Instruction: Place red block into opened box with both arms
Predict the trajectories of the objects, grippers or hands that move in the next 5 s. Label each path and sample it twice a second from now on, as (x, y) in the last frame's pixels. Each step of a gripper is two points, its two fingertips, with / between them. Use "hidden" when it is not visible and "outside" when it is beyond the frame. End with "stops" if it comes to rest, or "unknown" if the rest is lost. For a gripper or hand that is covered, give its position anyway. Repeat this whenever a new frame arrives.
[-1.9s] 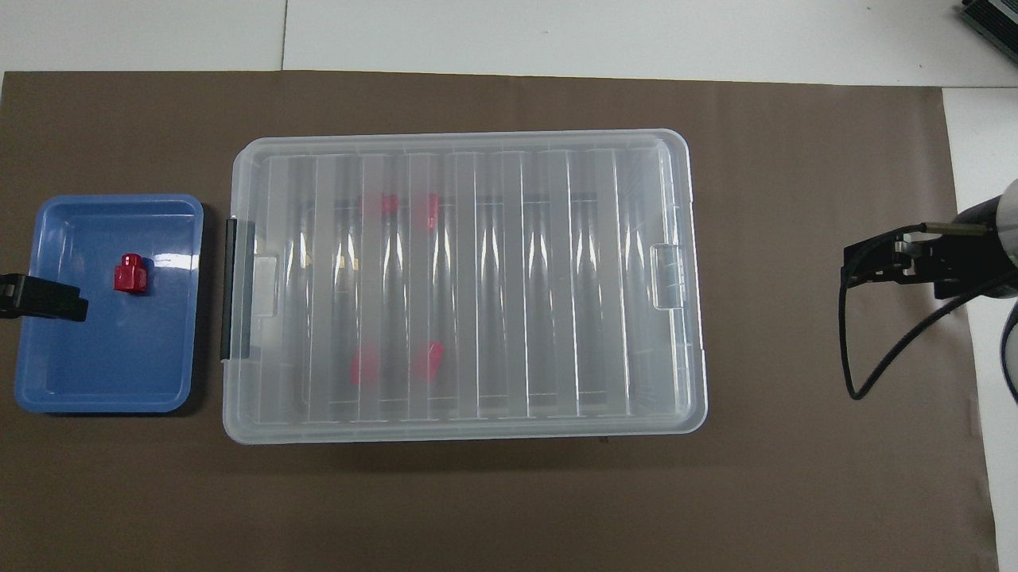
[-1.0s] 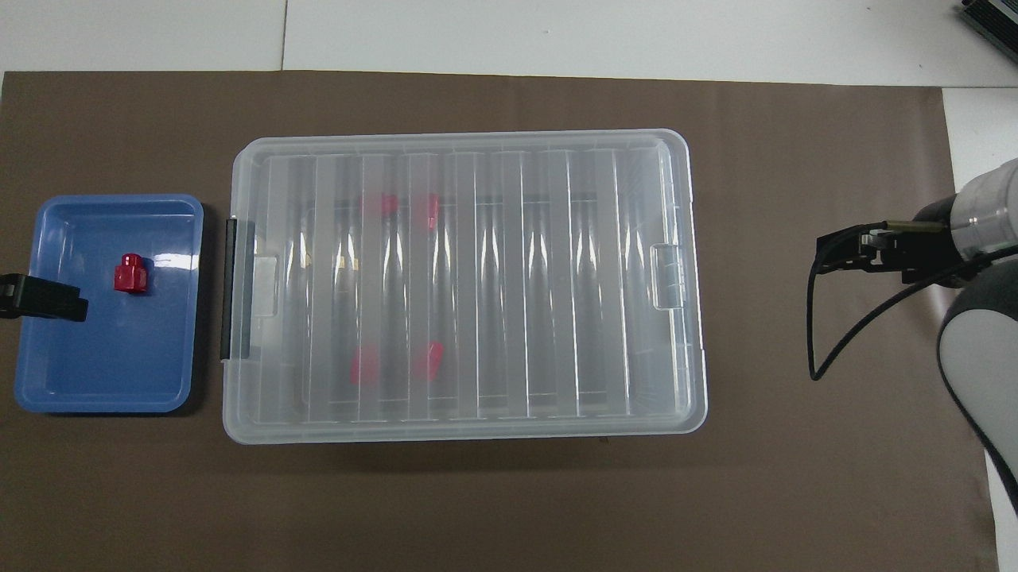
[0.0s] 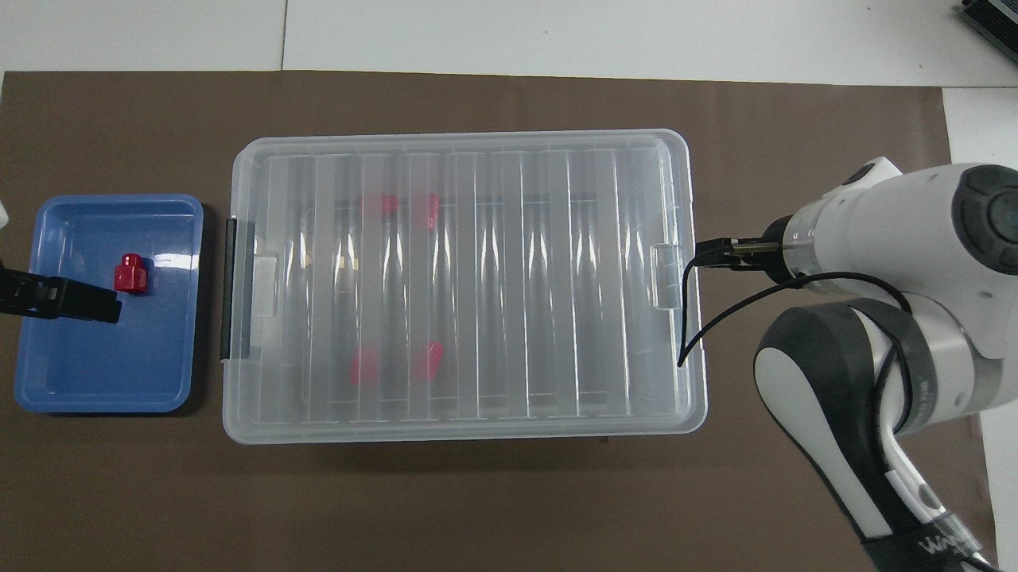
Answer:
clear plastic lid: (464, 286) (464, 286) (475, 285) (524, 284) (598, 283) (635, 283) (647, 283) stops
red block: (130, 275) (130, 275) (130, 275) (130, 275) (130, 275) (130, 275) (130, 275) (129, 272) (122, 250) (132, 238) (223, 241)
robot's left gripper: (110, 310)/(18, 301) (122, 313)/(31, 302) (120, 271)/(35, 265) (27, 272)/outside (95, 265)/(29, 263) (133, 273)/(73, 275) (142, 280)/(83, 283) (140, 282)/(106, 283) (136, 272)/(115, 272) (106, 242)/(79, 244) (260, 243)/(234, 252)
robot's right gripper: (772, 260)/(705, 258) (742, 258)/(679, 258) (752, 261)/(689, 260) (802, 265)/(739, 259) (875, 272)/(811, 266) (914, 275)/(850, 269) (926, 274)/(861, 267) (931, 261)/(862, 256) (888, 276)/(812, 268) (921, 265)/(835, 254) (945, 269)/(857, 256)

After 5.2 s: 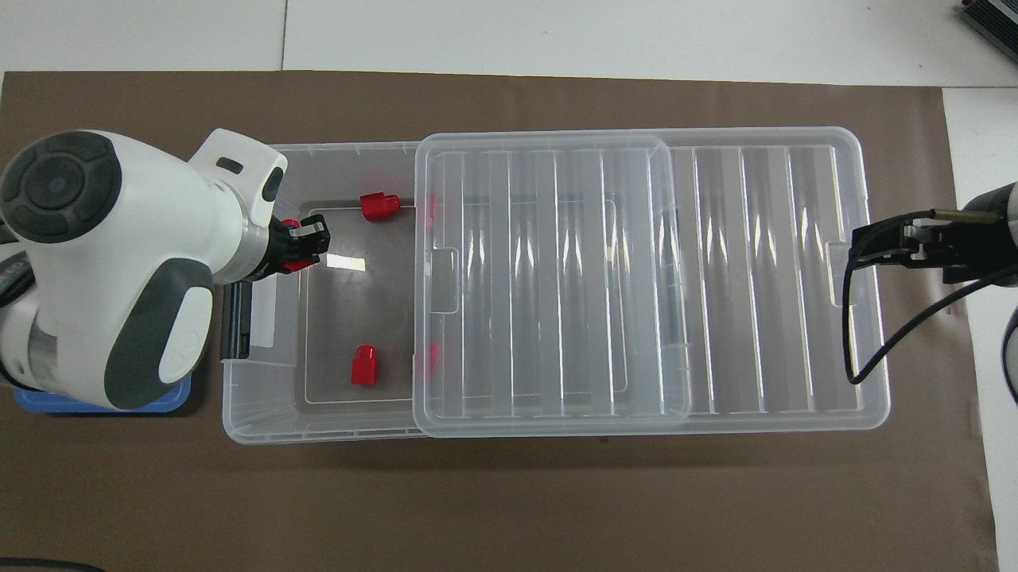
red block: (293, 246) (310, 260) (318, 267) hidden hidden hidden hidden hidden (352, 270) stops
robot's left gripper: (309, 252)/(285, 261) (325, 265)/(304, 274) (338, 276)/(318, 284) (359, 284)/(339, 290) (358, 279)/(338, 284) (361, 274)/(342, 280) (377, 271)/(325, 286) (375, 266)/(322, 281) (363, 259)/(306, 275) (347, 259)/(286, 277) (303, 266)/(230, 280)
robot's right gripper: (944, 272)/(856, 259) (942, 273)/(854, 260) (941, 274)/(853, 262) (941, 275)/(853, 263) (941, 278)/(854, 265) (941, 282)/(854, 270) (942, 282)/(856, 268) (944, 276)/(860, 261) (934, 265)/(896, 258) (918, 257)/(918, 257) (913, 260)/(913, 260)

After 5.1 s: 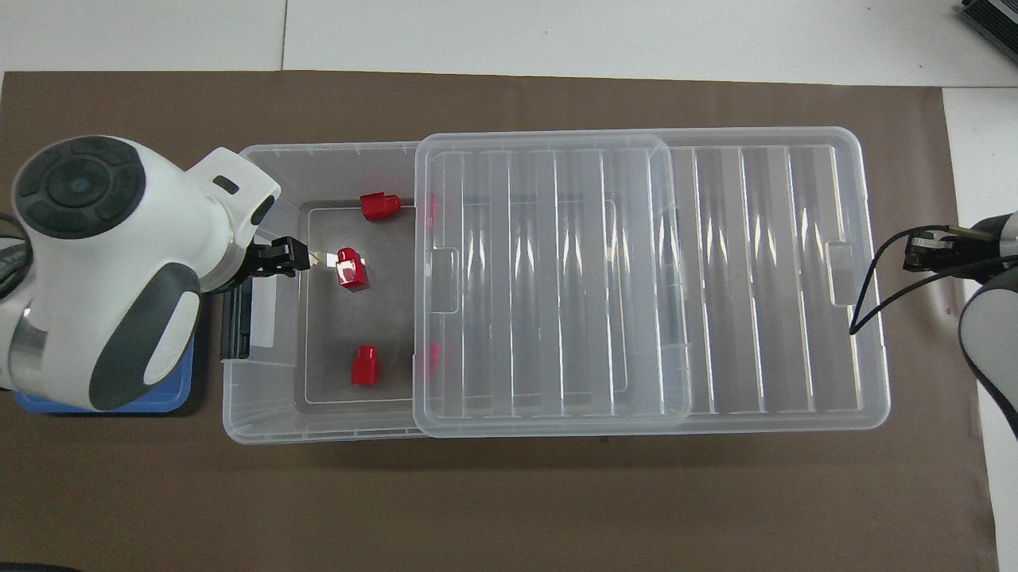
clear plastic lid: (647, 283) (647, 283) (613, 283) (573, 284) (529, 284) (493, 285) (462, 286) stops
robot's left gripper: (286, 266)/(211, 279) (114, 284)/(31, 284) (97, 282)/(14, 274) (207, 277)/(126, 248) (143, 254)/(49, 226) (140, 253)/(46, 225) (159, 237)/(74, 212) (176, 242)/(94, 216) (168, 277)/(90, 258) (179, 272)/(100, 252) (175, 272)/(96, 252)
robot's right gripper: (911, 261)/(910, 261) (888, 259)/(888, 259) (844, 256)/(844, 256) (803, 265)/(803, 265) (764, 270)/(763, 270) (726, 277)/(725, 277) (702, 283)/(701, 283) (691, 286)/(690, 286) (692, 286)/(692, 286) (770, 276)/(724, 272) (878, 269)/(799, 260)

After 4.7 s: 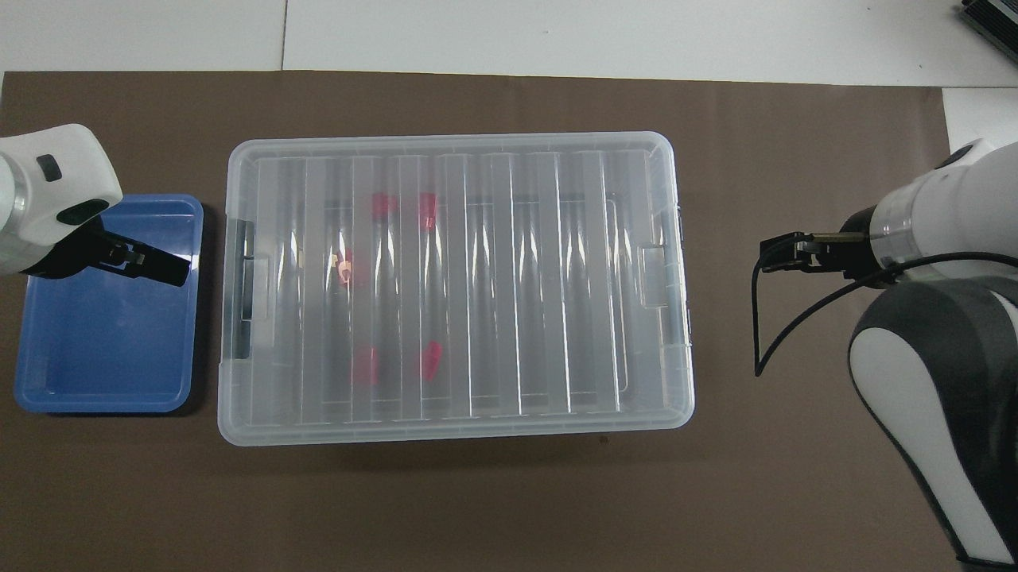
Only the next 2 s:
robot's right gripper: (841, 269)/(767, 263) (920, 282)/(836, 270) (966, 288)/(876, 272) (970, 297)/(879, 285) (973, 299)/(882, 286)

